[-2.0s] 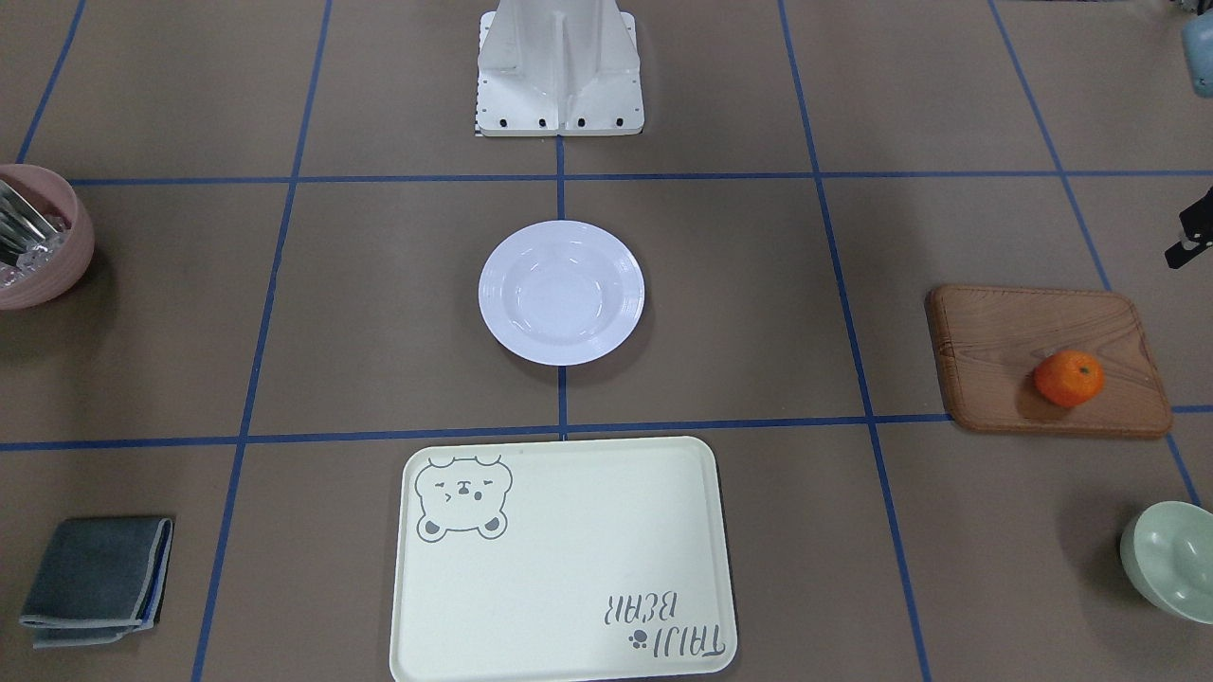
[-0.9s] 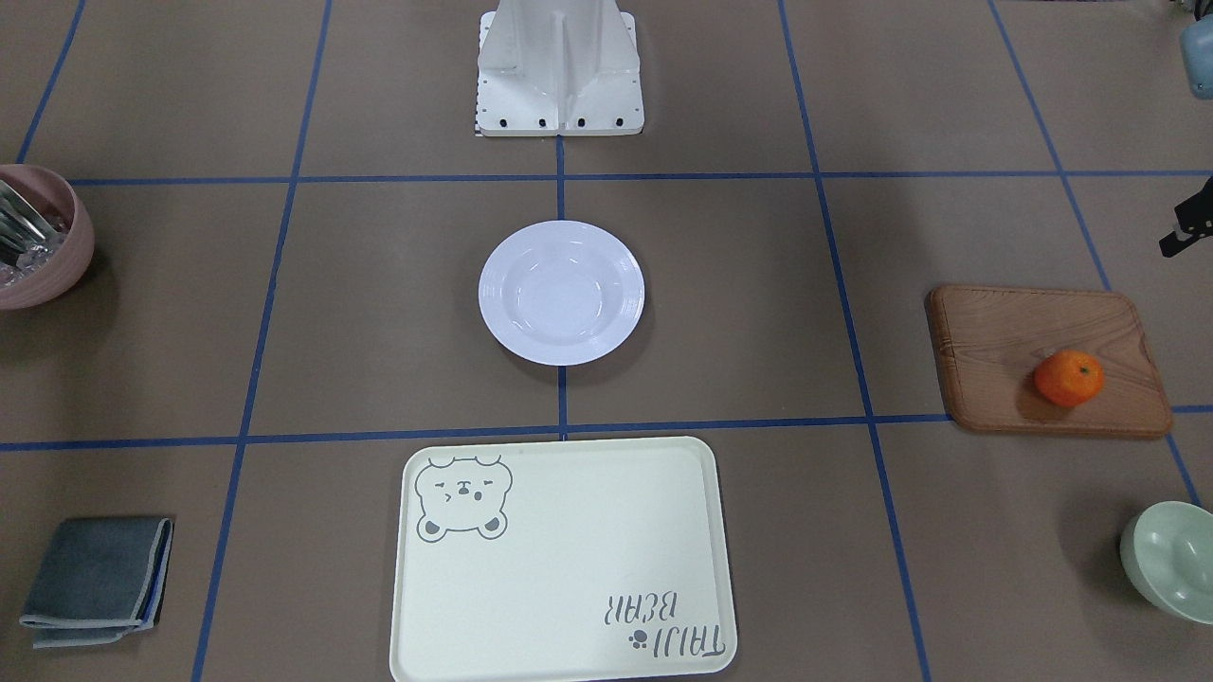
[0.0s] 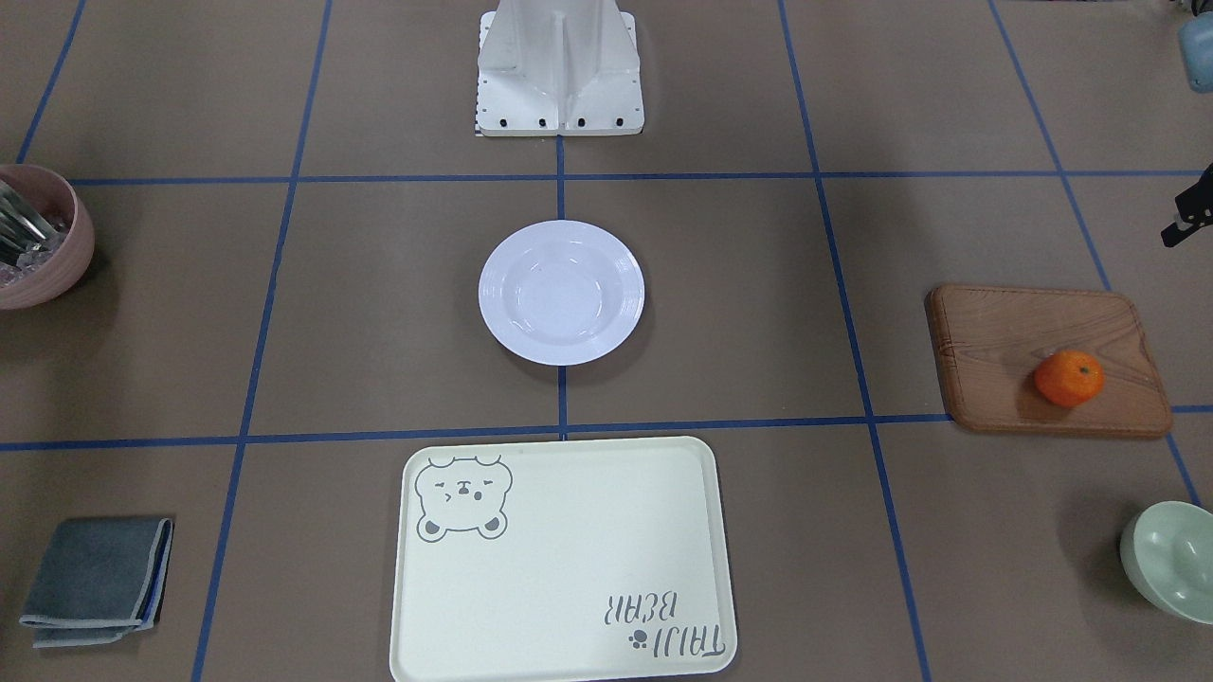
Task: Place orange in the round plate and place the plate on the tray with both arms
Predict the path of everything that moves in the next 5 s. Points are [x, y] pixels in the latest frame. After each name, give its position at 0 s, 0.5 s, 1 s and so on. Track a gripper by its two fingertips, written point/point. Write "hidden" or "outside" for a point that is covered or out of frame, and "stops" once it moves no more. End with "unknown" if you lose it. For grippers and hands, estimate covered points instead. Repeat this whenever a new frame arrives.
orange: [1069, 377] [1069, 377] [1069, 377] [1069, 377] [1069, 377] [1069, 378] [1069, 380] [1041, 380] [928, 366] [711, 328] [611, 310]
robot's left gripper: outside/[1170, 242] outside/[1170, 240] [1208, 289]/[1136, 275] [1151, 374]/[1078, 362] [1122, 380]/[1052, 371] [1112, 378]/[1044, 372] [1100, 385]/[1035, 378] [1074, 391]/[1021, 386] [940, 368]/[889, 372] [698, 315]/[647, 323] [590, 292]/[540, 299]
robot's right gripper: outside outside outside outside [4, 311]/outside [18, 312]/outside [21, 313]/outside [24, 312]/outside [38, 313]/outside [57, 312]/outside [81, 310]/[1, 335]

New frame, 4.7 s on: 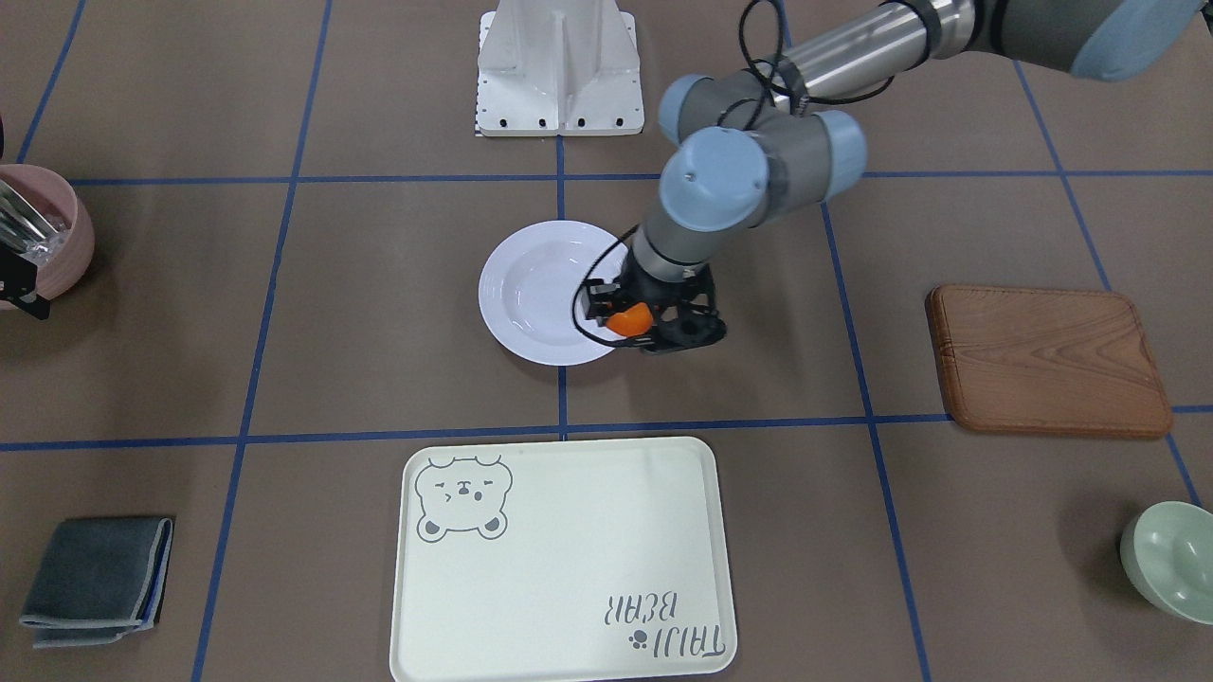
orange: [631, 314] [600, 307] [569, 300] [552, 296] [552, 296] [552, 296] [552, 296] [552, 296] [552, 296] [556, 296] [564, 297]
robot's left gripper: [637, 305]/[586, 312] [585, 287]/[536, 293] [587, 287]/[537, 292] [599, 287]/[538, 295] [651, 278]/[587, 285] [704, 273]/[640, 281] [715, 276]/[651, 284] stops
robot's right gripper: [67, 311]/outside [86, 311]/[6, 336] [90, 312]/[11, 337] [116, 313]/[38, 339] [262, 302]/[194, 322] [416, 270]/[363, 286] [471, 269]/[438, 285] [503, 270]/[473, 285] [508, 272]/[479, 286] [519, 278]/[491, 290] [525, 279]/[501, 289]

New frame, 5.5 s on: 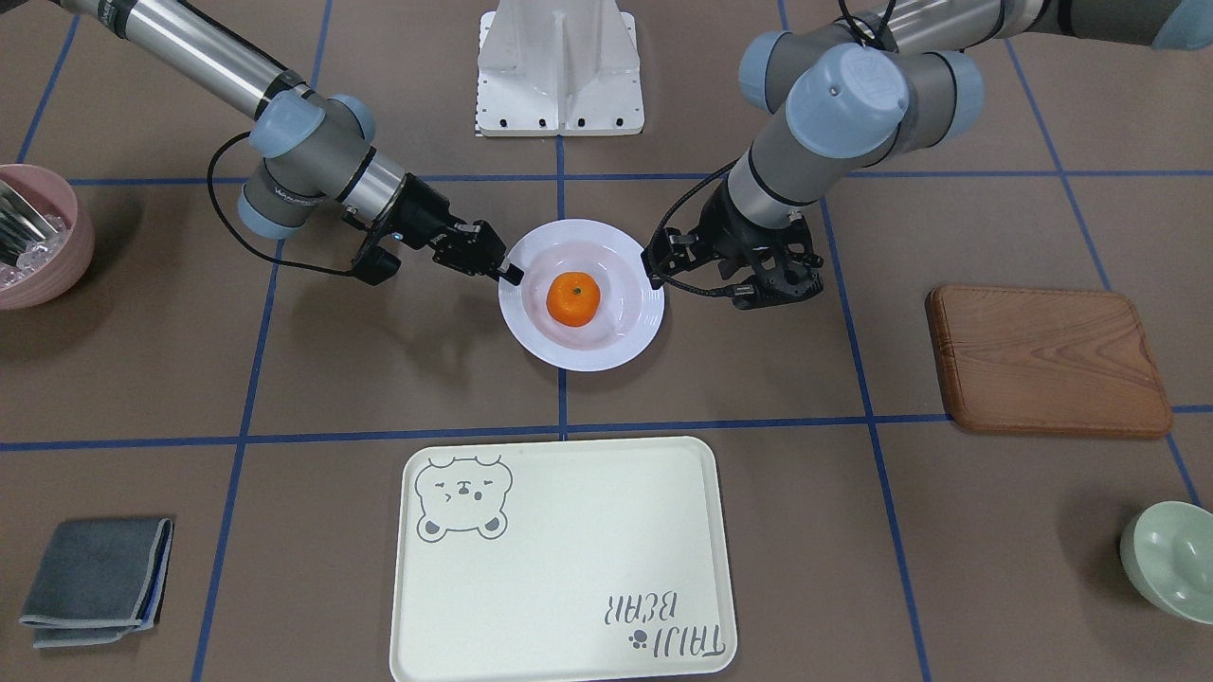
orange: [572, 297] [582, 311] [591, 324] [600, 337] [589, 439] [577, 535] [573, 548] [569, 561] stops
white round plate: [580, 294] [579, 302] [579, 309] [578, 317] [572, 413] [567, 505] [569, 522] [571, 540] [572, 551] stops
robot's left gripper: [723, 272]/[659, 279] [723, 271]/[659, 279] [724, 269]/[660, 276] [728, 266]/[664, 272] [734, 254]/[670, 259] [745, 240]/[681, 243] [751, 235]/[687, 239] [751, 236]/[687, 240] [759, 243]/[695, 247] [804, 255]/[739, 258] [929, 260]/[862, 257]
robot's right gripper: [526, 281]/[518, 284] [530, 279]/[525, 281] [528, 280]/[527, 280] [517, 291]/[516, 291] [505, 350]/[504, 351] [514, 448]/[514, 448] [526, 479]/[526, 478] [534, 464]/[529, 457] [504, 371]/[494, 368] [379, 367]/[355, 363] [131, 398]/[85, 407]

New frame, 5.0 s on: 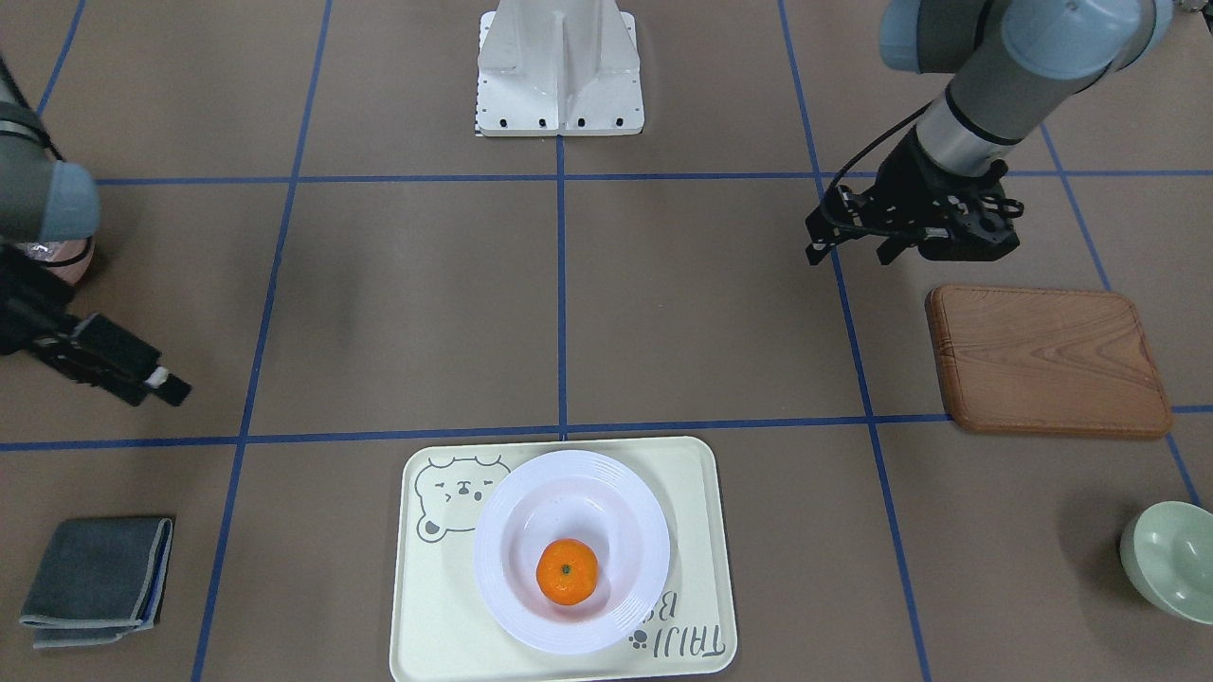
robot's left gripper: [919, 260]/[852, 257] [1055, 263]/[981, 254] [1116, 265]/[1038, 254] [1147, 268]/[1067, 258] [1180, 270]/[1099, 260] [1175, 260]/[1097, 254] [1158, 253]/[1084, 246] stops
robot's right gripper: [142, 397]/[98, 405] [22, 417]/outside outside outside outside outside outside stops

